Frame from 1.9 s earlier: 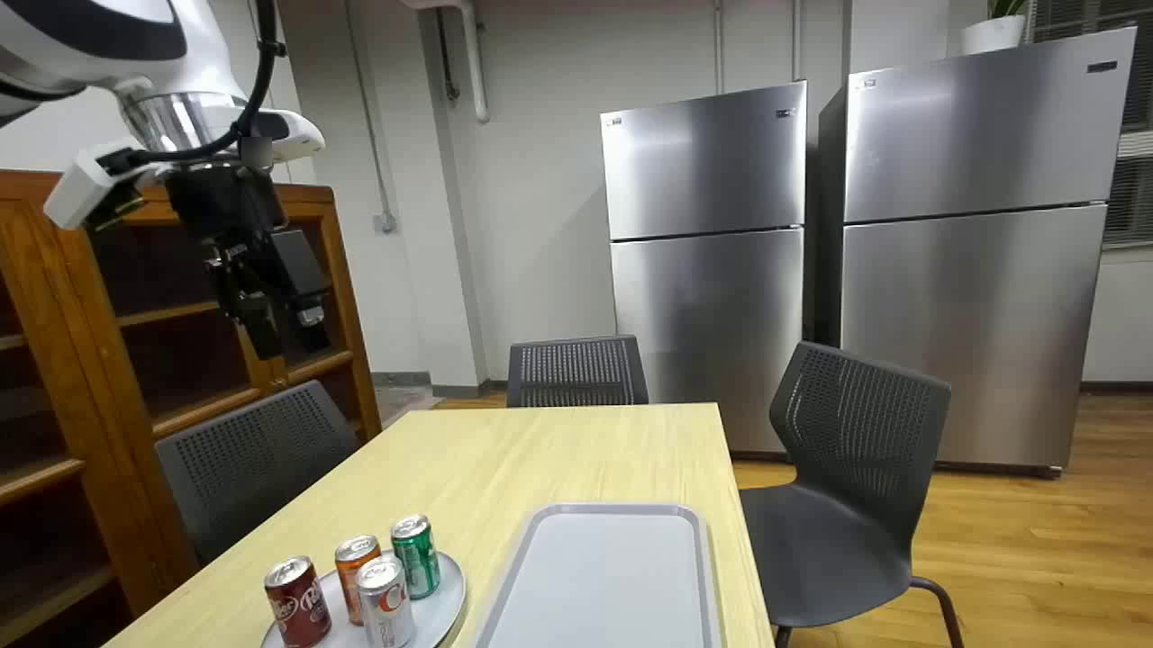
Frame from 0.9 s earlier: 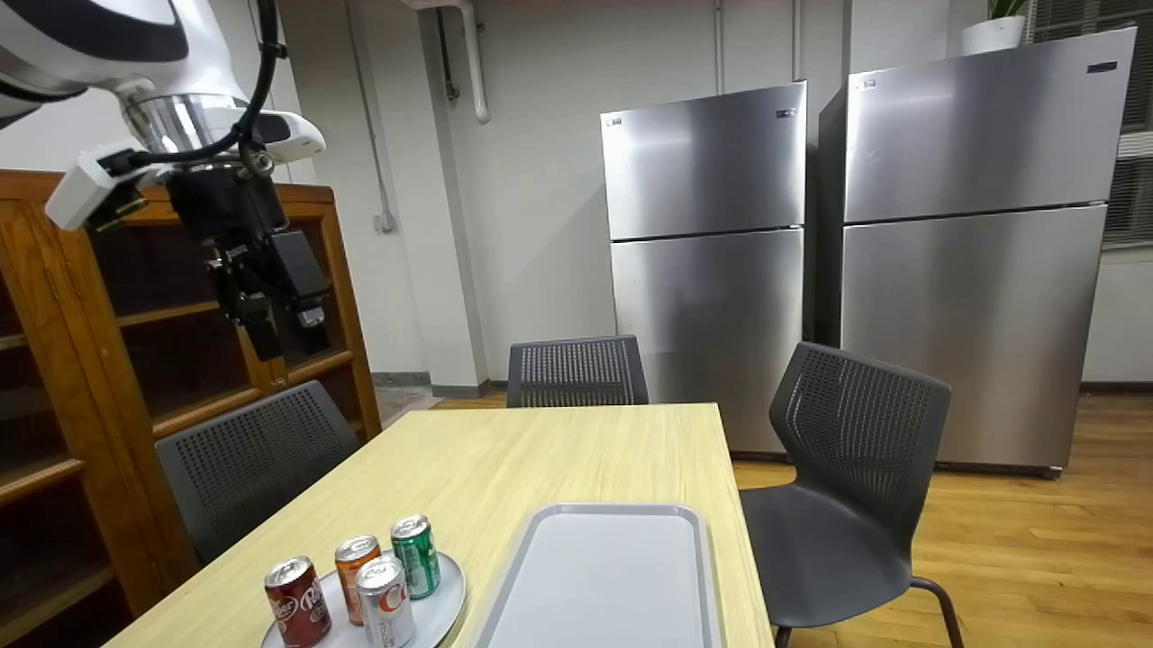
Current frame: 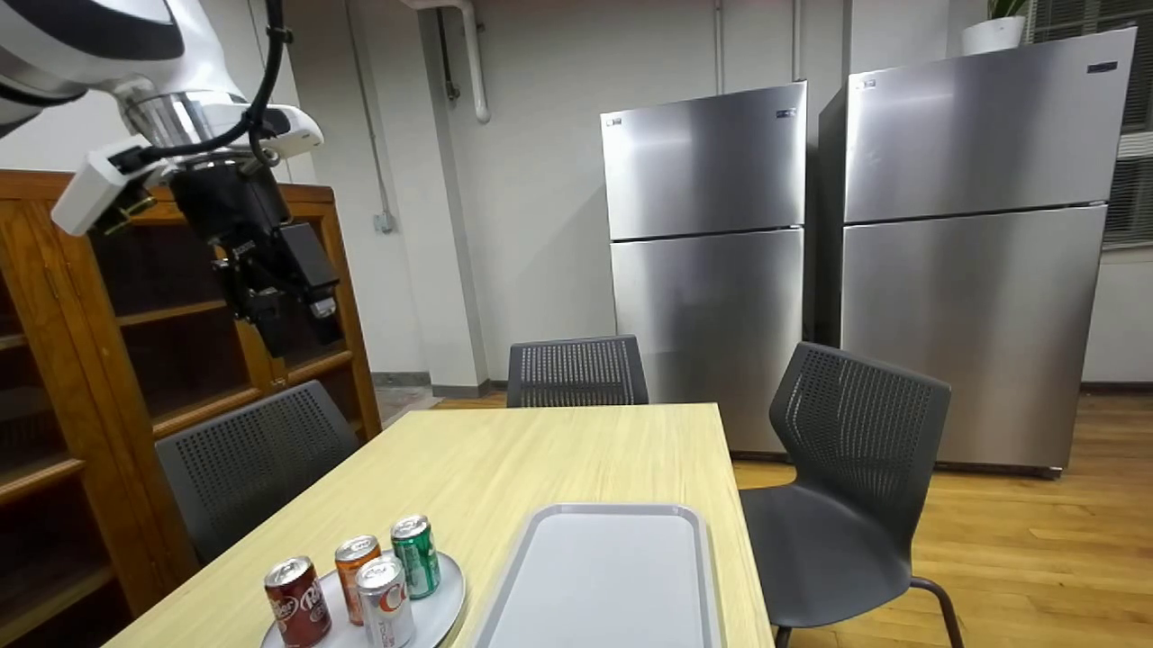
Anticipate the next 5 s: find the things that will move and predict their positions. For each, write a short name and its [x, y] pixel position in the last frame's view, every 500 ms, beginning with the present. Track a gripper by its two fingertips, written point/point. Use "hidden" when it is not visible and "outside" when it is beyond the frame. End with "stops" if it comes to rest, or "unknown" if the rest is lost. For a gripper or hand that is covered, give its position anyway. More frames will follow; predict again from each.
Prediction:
gripper: [338, 341]/[288, 354] [351, 362]/[299, 374] [370, 397]/[317, 403] [378, 440]/[321, 444] [383, 475]/[315, 485] [389, 490]/[318, 503] [387, 496]/[315, 509] [397, 524]/[320, 539] [406, 540]/[328, 560] [416, 543]/[340, 572] [410, 552]/[336, 581]

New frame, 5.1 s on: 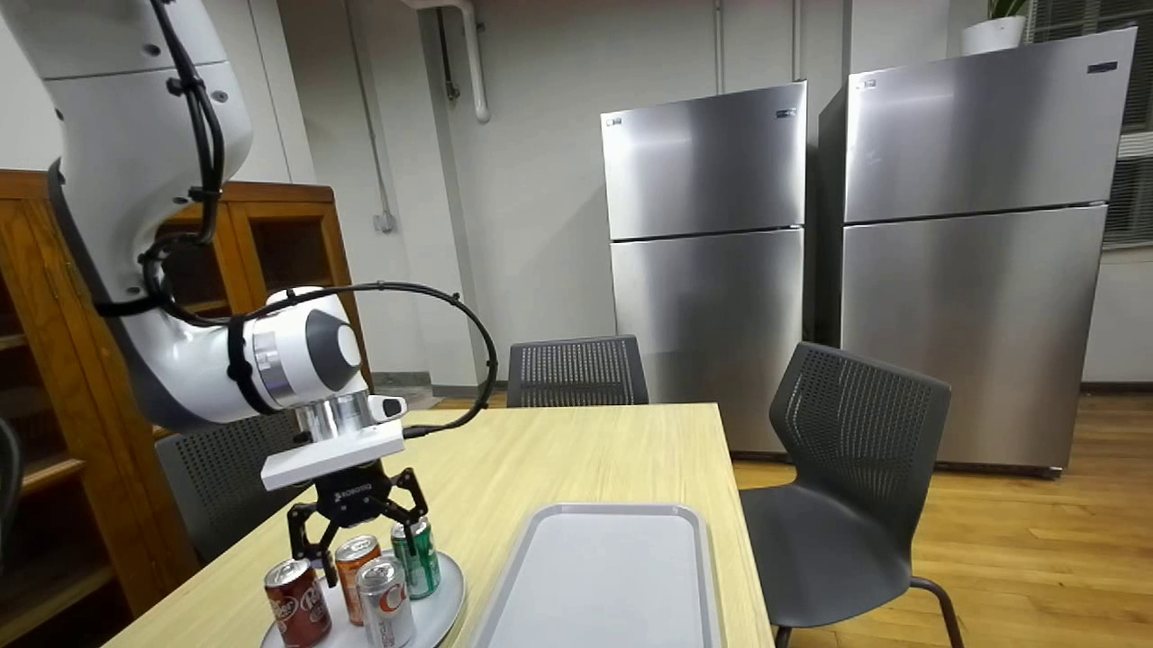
silver Diet Coke can: [386, 601] [386, 601] [386, 601] [386, 601] [386, 601] [386, 600] [384, 589] [394, 569] [424, 570] [466, 588] [508, 604]
gripper: [411, 552]/[338, 582] [413, 557]/[342, 588] [413, 567]/[342, 598] [414, 575]/[343, 606] [409, 586]/[360, 608] [410, 586]/[362, 606] [403, 576]/[355, 591] [414, 556]/[368, 568] [441, 558]/[394, 568] [487, 580]/[440, 586] [527, 600]/[479, 600]

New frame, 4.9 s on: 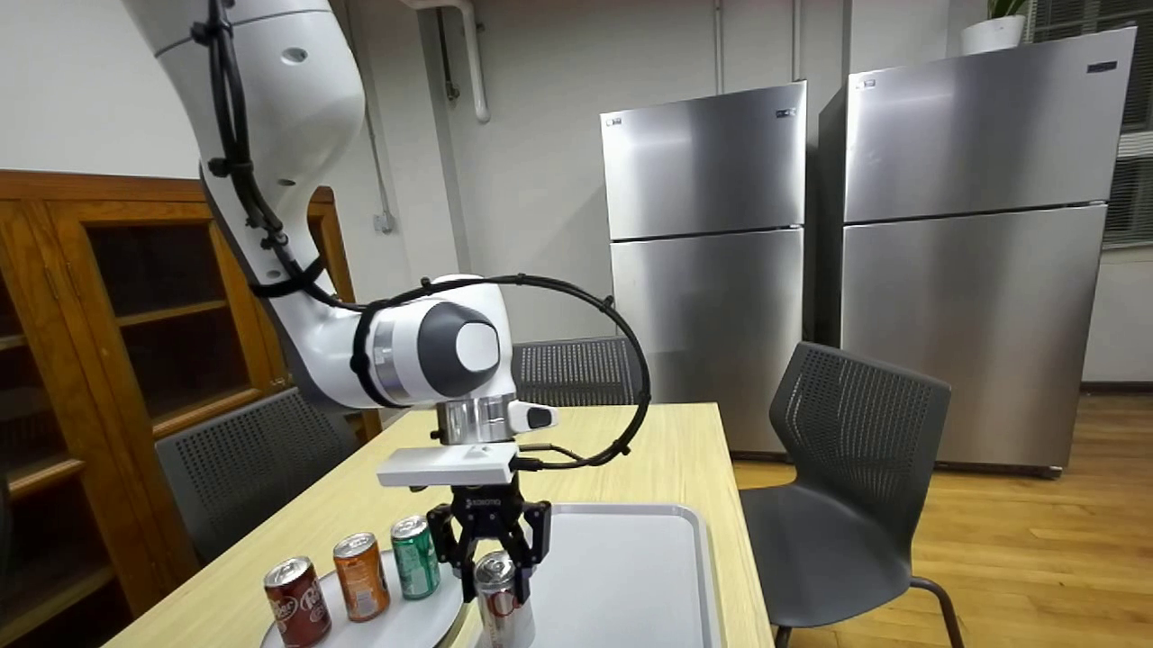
silver Diet Coke can: [503, 603] [539, 609] [566, 622] [574, 637] stops
gripper: [522, 599]/[474, 599] [557, 600]/[510, 598] [588, 623]/[540, 617] [591, 642]/[542, 632] [607, 608]/[537, 595] [597, 543]/[531, 537] [591, 535]/[525, 530] [580, 531]/[518, 524] [524, 516]/[472, 505] [487, 507]/[444, 492] [474, 510]/[439, 492]

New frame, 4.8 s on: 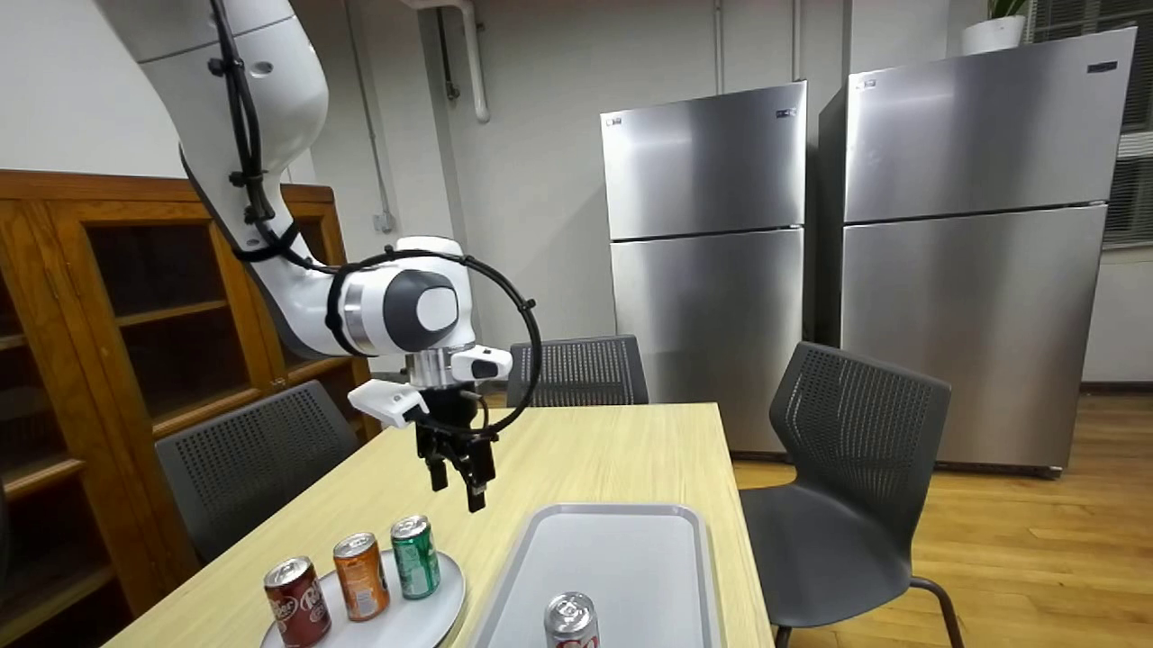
green soda can: [416, 556] [416, 556] [416, 556] [416, 556] [416, 556] [416, 556] [417, 556] [420, 553] [445, 536] [475, 514] [496, 502]
gripper: [479, 508]/[441, 490] [465, 512]/[432, 494] [452, 515]/[421, 497] [438, 526]/[408, 509] [428, 541]/[398, 524] [426, 545]/[397, 528] [422, 548]/[402, 537] [425, 546]/[406, 534] [453, 529]/[434, 516] [481, 509]/[463, 496] [502, 496]/[485, 483]

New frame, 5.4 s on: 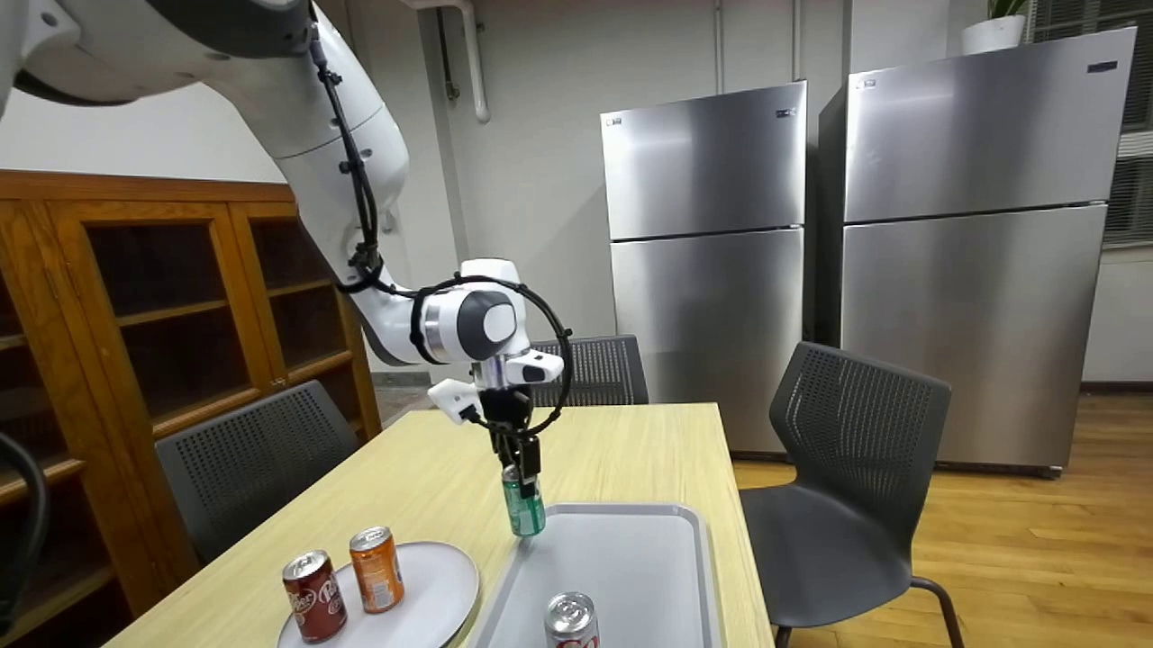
green soda can: [524, 500] [555, 511] [566, 515] stops
gripper: [530, 496]/[513, 483] [560, 505]/[544, 491] [571, 510]/[555, 496] [575, 502]/[551, 483] [573, 473]/[548, 455] [554, 462]/[526, 445] [514, 468]/[483, 452] [500, 471]/[468, 456] [500, 472]/[468, 456] [500, 473]/[467, 456] [473, 473]/[445, 456]

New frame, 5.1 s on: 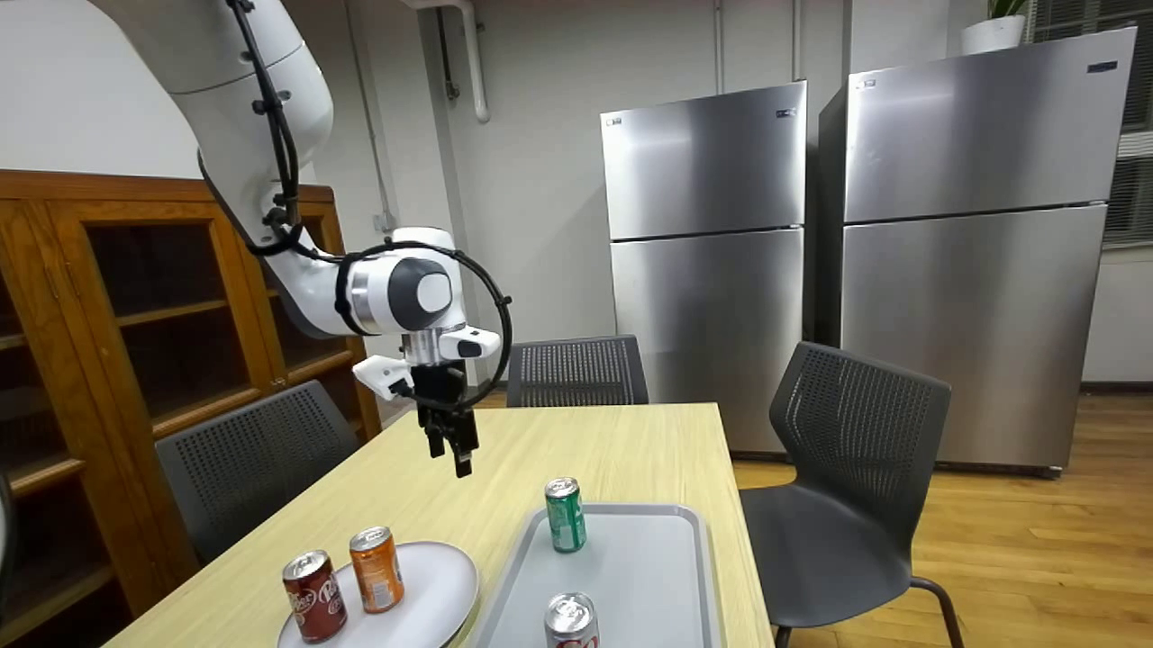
orange soda can: [377, 569] [377, 569] [377, 569] [377, 569] [377, 569] [377, 569] [377, 569] [377, 569] [377, 569] [389, 558] [400, 549]
gripper: [467, 474]/[440, 457] [428, 481]/[405, 463] [410, 496]/[387, 476] [403, 515]/[379, 496] [400, 529]/[377, 509] [389, 546]/[365, 526] [379, 559]/[356, 538] [385, 557]/[362, 535] [384, 560]/[364, 541] [383, 557]/[368, 542] [407, 534]/[392, 519]

